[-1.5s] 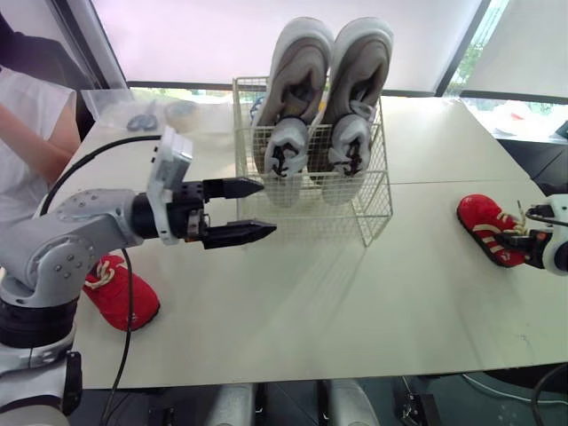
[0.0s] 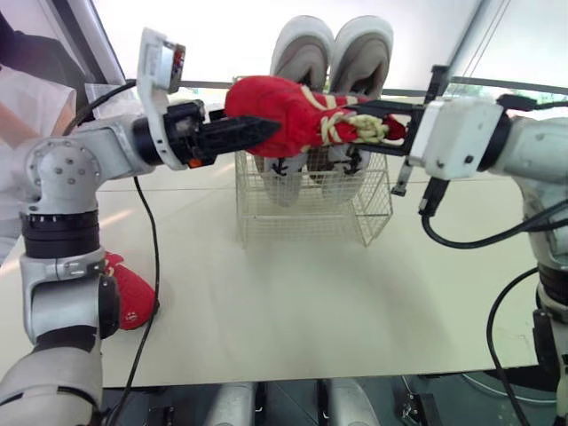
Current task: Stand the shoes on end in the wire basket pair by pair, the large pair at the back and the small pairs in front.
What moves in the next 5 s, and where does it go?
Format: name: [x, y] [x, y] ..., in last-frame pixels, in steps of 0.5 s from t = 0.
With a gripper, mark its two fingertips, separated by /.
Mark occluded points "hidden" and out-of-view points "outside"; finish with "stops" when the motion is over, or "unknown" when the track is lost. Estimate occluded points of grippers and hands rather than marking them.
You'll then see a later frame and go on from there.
red toddler shoe with laces: [311, 117] [312, 130] [311, 77] [313, 73] [336, 112] [359, 151] [369, 174] [358, 191] [347, 190] stops
red toddler shoe with laces: [116, 290] [116, 290] [116, 290] [116, 290] [115, 292] [114, 294] [114, 294] [114, 294] [104, 302] stops
left gripper: [281, 126]/[264, 113] [282, 131]/[269, 124] [268, 93]/[259, 96] [273, 92]/[264, 96] [255, 142]/[246, 130] [237, 191]/[228, 163] [237, 208]/[230, 177] [225, 212]/[215, 182] [154, 229]/[131, 206] [126, 248]/[108, 231] [109, 268]/[99, 256]
right gripper: [343, 106]/[348, 141] [346, 92]/[331, 164] [368, 141]/[380, 132] [333, 77]/[348, 82] [357, 113]/[367, 106] [382, 149]/[387, 130] [386, 175]/[380, 147] [367, 214]/[366, 164] [398, 181]/[401, 120] [389, 186]/[386, 121] [369, 202]/[359, 133]

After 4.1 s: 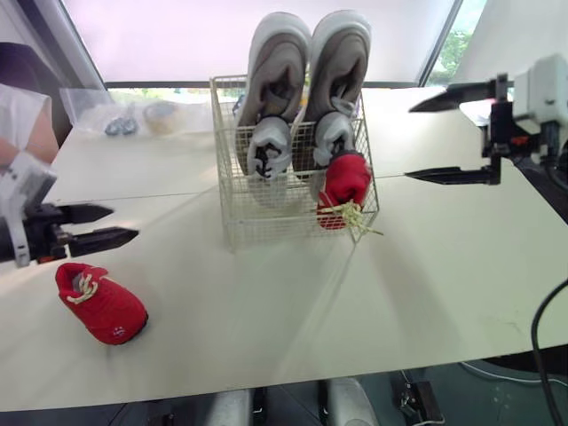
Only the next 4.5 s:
red toddler shoe with laces: [344, 190] [347, 191] [349, 191] [353, 192] [359, 192] [362, 192] [358, 192] [351, 193] stops
red toddler shoe with laces: [102, 304] [104, 302] [105, 301] [142, 269] [230, 193] [289, 152] [291, 174] [274, 196] [261, 195] [261, 195]
left gripper: [139, 233]/[115, 210] [123, 252]/[106, 236] [106, 272]/[97, 262] [131, 258]/[131, 243] [220, 194]/[228, 159] [284, 154]/[288, 112] [294, 166]/[284, 134] [277, 193]/[257, 165] [256, 203]/[217, 176] [221, 212]/[194, 181]
right gripper: [404, 174]/[408, 111] [385, 189]/[381, 123] [366, 205]/[354, 136] [357, 211]/[343, 140] [363, 203]/[358, 132] [368, 200]/[369, 127] [369, 202]/[371, 128] [368, 202]/[369, 130] [368, 198]/[369, 128] [373, 211]/[375, 149]

